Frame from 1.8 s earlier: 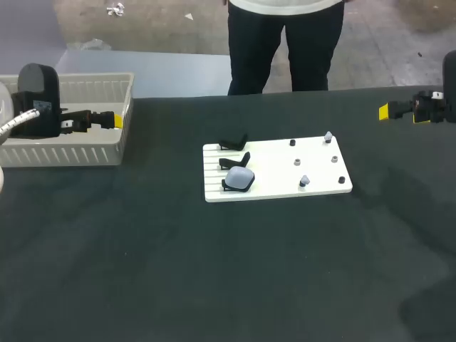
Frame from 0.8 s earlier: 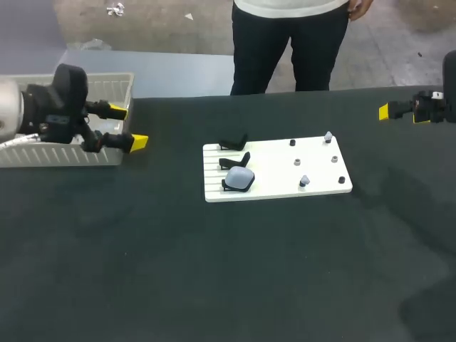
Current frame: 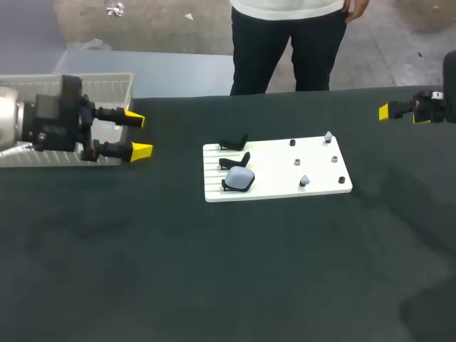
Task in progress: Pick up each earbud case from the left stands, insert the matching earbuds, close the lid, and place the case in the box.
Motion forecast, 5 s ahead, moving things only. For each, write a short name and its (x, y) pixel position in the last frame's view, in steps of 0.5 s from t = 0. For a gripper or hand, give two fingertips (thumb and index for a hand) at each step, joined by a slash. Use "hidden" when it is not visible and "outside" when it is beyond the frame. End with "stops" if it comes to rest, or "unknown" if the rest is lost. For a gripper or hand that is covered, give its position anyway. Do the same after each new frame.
hand on the left: outside outside outside outside outside outside outside (231, 10)/(229, 6) (228, 8)/(224, 4) (225, 6)/(218, 2) (224, 5)/(215, 1)
hand on the right: (345, 11)/(346, 21) (342, 11)/(342, 22) (339, 11)/(340, 22) (340, 12)/(341, 22) (341, 16)/(341, 26) (340, 19)/(341, 29) (340, 20)/(341, 31) (339, 21)/(341, 32) (336, 18)/(337, 29) (332, 15)/(334, 26) (331, 14)/(332, 25)
robot's left gripper: (144, 123)/(151, 149) (170, 144)/(179, 175) (191, 145)/(197, 176) (201, 151)/(206, 183) (214, 156)/(220, 187) (223, 162)/(230, 191) (232, 170)/(236, 190) (236, 175)/(239, 189) (239, 176)/(242, 189) (241, 178)/(242, 186) (242, 179)/(243, 186)

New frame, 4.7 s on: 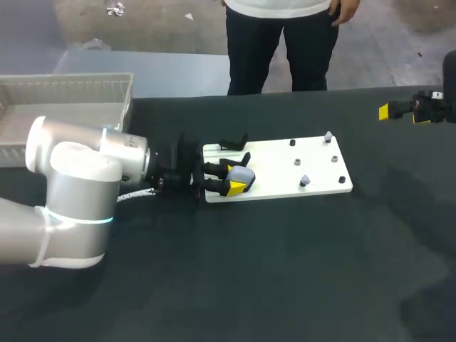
lavender earbud case: (240, 177) (240, 177) (238, 177) (237, 169) (237, 151) (254, 141) (276, 135) (284, 133) (283, 132) (270, 130) (266, 125)
robot's left gripper: (242, 178)/(243, 186) (242, 178)/(243, 186) (240, 178)/(241, 186) (240, 172)/(241, 180) (239, 153)/(240, 161) (257, 141)/(259, 149) (281, 136)/(282, 144) (289, 135)/(291, 143) (287, 136)/(289, 145) (275, 133)/(276, 142) (272, 128)/(273, 136)
robot's right gripper: (382, 116)/(415, 119) (382, 116)/(415, 119) (382, 116)/(415, 119) (382, 116)/(415, 119) (379, 119)/(411, 120) (334, 129)/(365, 125) (299, 143)/(330, 136) (293, 138)/(323, 131) (296, 127)/(326, 120) (317, 128)/(350, 119) (326, 130)/(363, 117)

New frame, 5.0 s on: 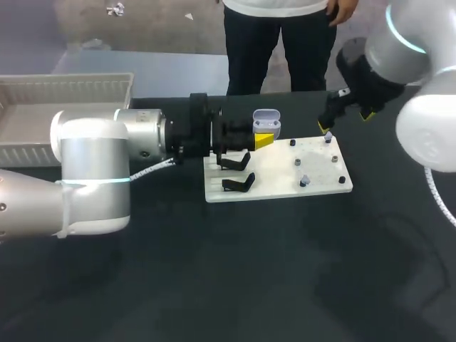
lavender earbud: (328, 137) (328, 137) (328, 137) (328, 137) (328, 137) (328, 137) (328, 137) (329, 137) (329, 135) (328, 125) (327, 110)
robot's right gripper: (326, 130)/(363, 117) (322, 134)/(360, 120) (325, 137)/(360, 122) (318, 142)/(352, 124) (317, 144)/(350, 130) (323, 141)/(342, 133) (324, 140)/(336, 136) (324, 141)/(337, 136) (327, 140)/(333, 137) (325, 126)/(332, 124) (323, 111)/(331, 109)

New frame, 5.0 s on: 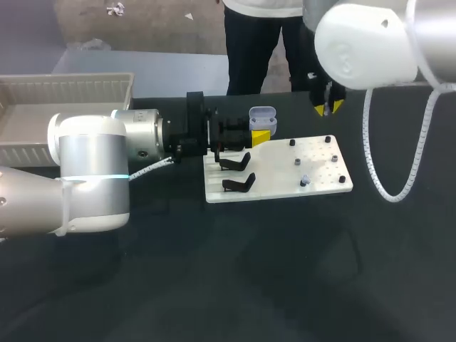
lavender earbud: (327, 110) (328, 106) (330, 108) (319, 107) (313, 112) (302, 112) (287, 110) (272, 107) (268, 109) (267, 112) (266, 113)
hand on the left: (222, 2)/(217, 3) (222, 2)/(217, 3) (222, 2)/(217, 3) (222, 2)/(217, 3) (222, 2)/(217, 3) (223, 2)/(218, 3) (224, 2)/(218, 2) (224, 2)/(219, 2) (232, 5)/(225, 5) (239, 9)/(231, 9) outside
robot's right gripper: (323, 111)/(331, 109) (325, 108)/(333, 106) (326, 110)/(335, 109) (311, 109)/(321, 111) (311, 112)/(319, 117) (299, 114)/(307, 119) (276, 106)/(284, 111) (268, 106)/(276, 110) (266, 110)/(274, 113) stops

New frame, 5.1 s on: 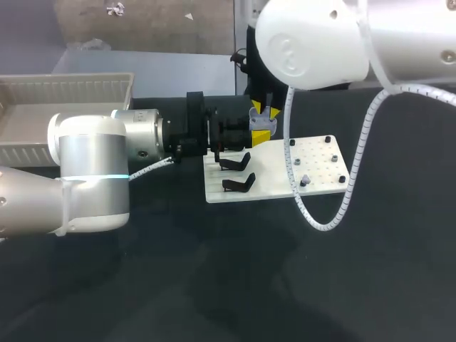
light blue earbud case: hidden hidden hidden hidden hidden (114, 48) (112, 79) (109, 110) stops
hand on the left: outside outside outside outside outside (119, 43)/(100, 47) (163, 30)/(150, 34) (207, 18)/(199, 21) outside outside outside
hand on the right: outside outside outside outside outside outside outside (311, 20)/(313, 35) (351, 16)/(351, 28) (328, 20)/(330, 33) (286, 31)/(288, 45)
robot's right gripper: (265, 113)/(273, 116) (265, 114)/(273, 117) (265, 117)/(273, 120) (266, 118)/(274, 121) (256, 110)/(288, 120) (273, 133)/(321, 148) (287, 159)/(332, 175) (287, 173)/(328, 190) (289, 171)/(327, 190) (295, 173)/(321, 187) (296, 177)/(314, 186)

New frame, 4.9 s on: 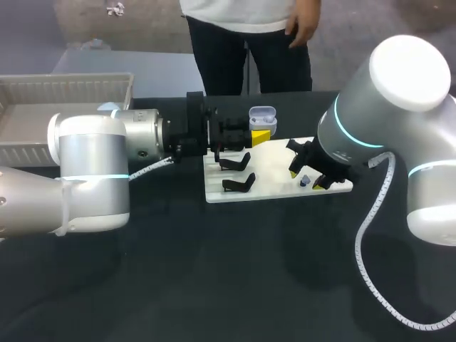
lavender earbud: (305, 180) (305, 180) (305, 180) (305, 180) (306, 180) (309, 177) (303, 167) (285, 143) (268, 129) (263, 125) (258, 120)
hand on the right: (287, 33)/(289, 47) (280, 23)/(284, 36) (275, 21)/(279, 36) (276, 21)/(281, 35) (280, 18)/(285, 31) (281, 17)/(286, 31) (282, 18)/(286, 31) (282, 17)/(287, 31) outside outside outside
robot's right gripper: (297, 176)/(314, 186) (296, 178)/(312, 187) (299, 179)/(313, 186) (301, 181)/(311, 186) (303, 182)/(310, 185) (305, 178)/(313, 181) (299, 168)/(307, 170) (277, 139)/(286, 139) (259, 129)/(267, 126) (257, 127)/(266, 125) (253, 118)/(261, 115)

